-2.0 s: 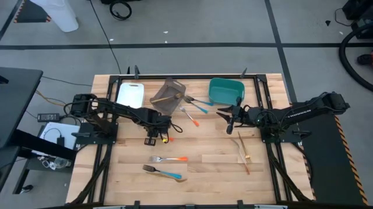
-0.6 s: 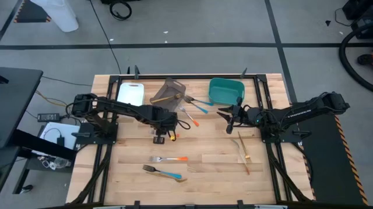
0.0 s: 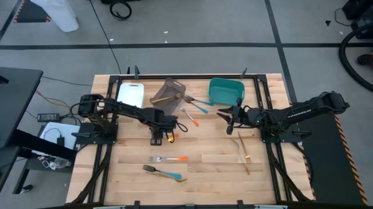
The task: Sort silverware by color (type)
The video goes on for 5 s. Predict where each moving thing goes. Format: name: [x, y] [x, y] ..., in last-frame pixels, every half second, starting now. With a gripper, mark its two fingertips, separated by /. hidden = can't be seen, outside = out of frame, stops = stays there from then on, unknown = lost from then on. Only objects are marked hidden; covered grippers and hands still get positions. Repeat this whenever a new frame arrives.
orange-handled fork: [163, 134] [163, 134] [165, 133] [176, 122] [187, 112] [194, 103] [194, 100] [197, 102] [200, 103] [202, 104] [203, 104]
robot's left gripper: [160, 130]/[160, 135] [160, 135]/[160, 135] [163, 133]/[163, 133] [173, 127]/[173, 127] [185, 111]/[185, 111] [192, 103]/[192, 103] [193, 102]/[193, 102] [194, 103]/[194, 103] [199, 106]/[199, 106] stops
robot's right gripper: [217, 113]/[218, 110] [217, 113]/[218, 110] [217, 113]/[218, 110] [217, 113]/[218, 110] [217, 113]/[218, 111] [213, 112]/[214, 109] [206, 109]/[206, 107] [205, 106]/[204, 103] [204, 102]/[203, 100] stops

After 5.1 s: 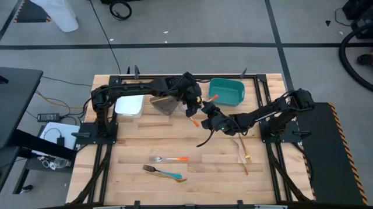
orange-handled fork: [203, 105] [207, 106] [213, 101] [219, 96] hidden hidden hidden [225, 96] stops
robot's left gripper: [201, 104]/[201, 107] [193, 106]/[193, 111] [186, 110]/[187, 114] [185, 113]/[186, 118] [182, 123]/[182, 128] [176, 125]/[176, 130] [174, 127]/[175, 132] [175, 125]/[175, 130] [178, 116]/[178, 121] [177, 112]/[178, 116] [179, 113]/[179, 117]
robot's right gripper: [204, 102]/[204, 102] [207, 103]/[207, 103] [211, 99]/[211, 99] [219, 91]/[219, 91] [223, 91]/[223, 91] [226, 90]/[226, 90] [225, 94]/[225, 92] [224, 93]/[225, 90] [223, 89]/[224, 86] [215, 93]/[217, 90] [206, 109]/[207, 107]

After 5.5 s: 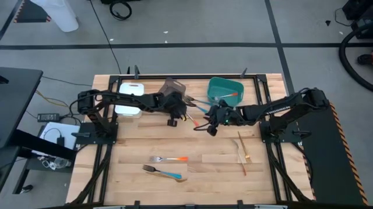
orange-handled fork: [189, 116] [189, 116] [189, 116] [189, 115] [190, 114] [191, 112] [197, 106] [204, 103] [205, 104] [208, 105] [214, 106]
robot's left gripper: [185, 109]/[185, 113] [188, 112]/[187, 116] [187, 112]/[186, 116] [189, 113]/[187, 116] [186, 116]/[186, 117] [188, 115]/[188, 115] [196, 112]/[196, 112] [204, 111]/[204, 111] [205, 110]/[205, 110] [208, 108]/[208, 111] [202, 115]/[202, 119]
robot's right gripper: [204, 118]/[205, 115] [205, 122]/[206, 119] [205, 124]/[206, 121] [205, 125]/[206, 123] [205, 126]/[207, 123] [207, 123]/[207, 119] [210, 115]/[210, 111] [211, 112]/[211, 107] [212, 108]/[211, 106] [211, 109]/[211, 109] [216, 108]/[216, 108]

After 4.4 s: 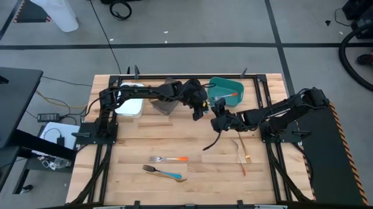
orange-handled fork: [206, 105] [213, 107] [218, 105] [220, 100] [226, 98] hidden [223, 99] [222, 99] hidden hidden [222, 99]
robot's left gripper: [208, 108]/[208, 111] [203, 114]/[203, 119] [197, 115]/[197, 120] [193, 121]/[193, 126] [187, 121]/[188, 127] [183, 127]/[183, 132] [179, 130]/[179, 135] [175, 137]/[175, 141] [176, 132]/[176, 137] [181, 114]/[182, 119] [187, 99]/[188, 104]
robot's right gripper: [212, 108]/[212, 108] [215, 108]/[215, 108] [220, 103]/[220, 103] [223, 96]/[223, 96] [227, 92]/[227, 92] [230, 92]/[230, 91] [227, 94]/[228, 89] [218, 95]/[220, 90] [208, 107]/[209, 103] [203, 116]/[204, 112] [202, 119]/[204, 115]

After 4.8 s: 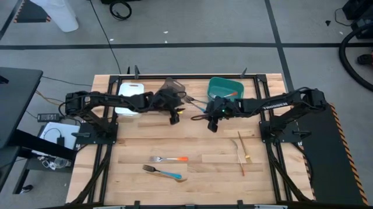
robot's left gripper: [184, 104]/[185, 109] [189, 97]/[190, 102] [194, 100]/[195, 105] [196, 104]/[196, 108] [197, 104]/[197, 107] [197, 104]/[197, 107] [195, 109]/[195, 112] [193, 107]/[193, 109] [188, 108]/[188, 110] [185, 111]/[185, 112] [186, 111]/[186, 113]
robot's right gripper: [202, 118]/[204, 113] [202, 123]/[204, 119] [205, 127]/[206, 122] [208, 126]/[209, 122] [207, 127]/[208, 123] [210, 124]/[211, 120] [212, 123]/[213, 119] [211, 119]/[213, 116] [205, 116]/[207, 113] [204, 114]/[205, 111] [206, 122]/[207, 119]

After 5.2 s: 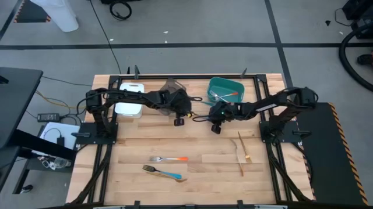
blue-handled fork: [198, 113] [199, 116] [199, 116] [199, 116] [197, 117] [194, 118] [191, 117] [187, 111] [180, 106] hidden [144, 102]
robot's left gripper: [189, 111]/[189, 113] [195, 111]/[195, 116] [199, 112]/[199, 116] [195, 114]/[195, 118] [194, 117]/[194, 117] [189, 119]/[189, 119] [188, 117]/[188, 117] [183, 111]/[183, 111] [173, 104]/[173, 104] [158, 101]/[159, 102] [145, 102]/[145, 102]
robot's right gripper: [208, 121]/[209, 118] [210, 121]/[210, 119] [209, 126]/[210, 123] [211, 127]/[212, 124] [211, 127]/[213, 124] [212, 125]/[213, 122] [212, 123]/[213, 120] [216, 106]/[217, 103] [209, 106]/[210, 103] stops

